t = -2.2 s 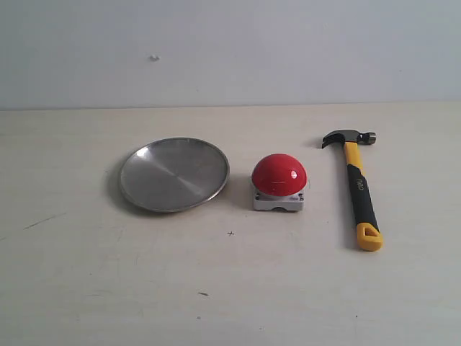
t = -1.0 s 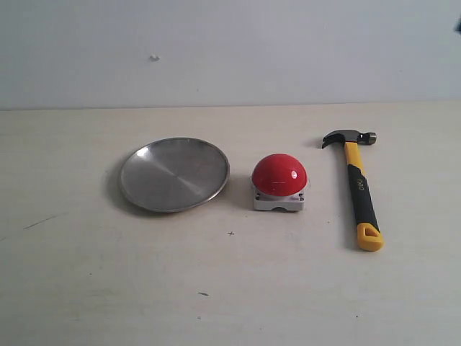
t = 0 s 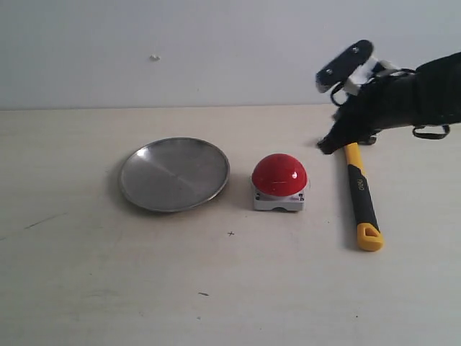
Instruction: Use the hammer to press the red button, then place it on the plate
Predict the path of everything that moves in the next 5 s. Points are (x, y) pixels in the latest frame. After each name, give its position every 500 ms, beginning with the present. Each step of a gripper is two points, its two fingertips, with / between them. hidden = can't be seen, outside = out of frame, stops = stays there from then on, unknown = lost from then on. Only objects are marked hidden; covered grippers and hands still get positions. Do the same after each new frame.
black and yellow claw hammer: (358, 186) (358, 186) (358, 186) (358, 186) (358, 186) (359, 186) (363, 177) (376, 121) (398, 95) (368, 104) (346, 108)
robot's right gripper: (361, 121)/(362, 121) (451, 127)/(455, 127) (386, 146)/(418, 153) (374, 155)/(405, 160) (370, 162)/(400, 168) (371, 165)/(395, 169) (372, 164)/(389, 168) (386, 94)/(404, 97) (413, 13)/(434, 18) (363, 49)/(386, 51) (361, 42)/(384, 44)

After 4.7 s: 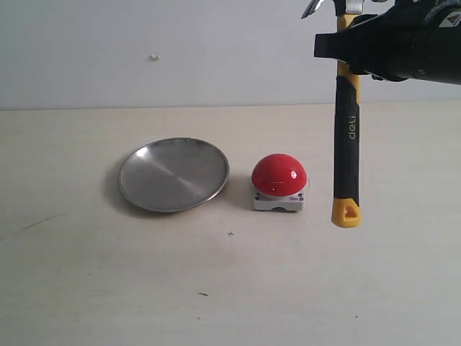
black and yellow claw hammer: (346, 107) (346, 109) (343, 108) (342, 107) (342, 106) (340, 103) (338, 105) (335, 110) (335, 123) (270, 123) (224, 143)
robot's left gripper: outside (116, 105)/(120, 104) (286, 153)/(308, 167) (329, 131)/(360, 149) (338, 127)/(370, 139) (341, 122)/(374, 131) (346, 129)/(364, 132) (345, 133)/(363, 137) (333, 145)/(351, 149) (284, 123)/(299, 126) (226, 160)/(242, 170)
robot's right gripper: (361, 42)/(385, 44) (361, 43)/(384, 45) (361, 42)/(384, 46) (361, 42)/(384, 46) (362, 41)/(384, 45) (364, 36)/(386, 42) (364, 37)/(386, 44) (362, 40)/(384, 47) (353, 26)/(401, 42) (383, 12)/(436, 19) (390, 123)/(435, 125)

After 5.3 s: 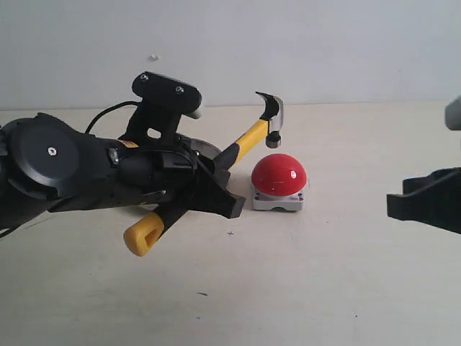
black and yellow claw hammer: (214, 172) (206, 162) (209, 147) (215, 155) (184, 153) (130, 132) (135, 150) (158, 152) (165, 157) (164, 162) (161, 161)
robot's left gripper: (214, 170)/(232, 179) (210, 165)/(228, 173) (199, 89)/(220, 95) (219, 208)/(235, 217) (194, 86)/(214, 92) (130, 123)/(150, 128) (142, 145)/(159, 149) (158, 157)/(173, 158) (168, 166)/(182, 167) (161, 161)/(175, 161) (162, 160)/(176, 160)
robot's right gripper: (425, 191)/(426, 191) outside outside outside outside outside outside outside stops

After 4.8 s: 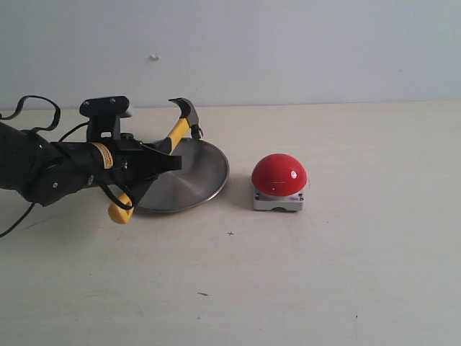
black and yellow claw hammer: (159, 159) (164, 164) (165, 167) (166, 169) stops
robot's left gripper: (158, 159)/(172, 159) (166, 167)/(180, 165) (170, 169)/(183, 168) (168, 176)/(184, 175) (151, 157)/(186, 156) (154, 132)/(155, 132) (43, 92)/(44, 92) outside outside outside outside

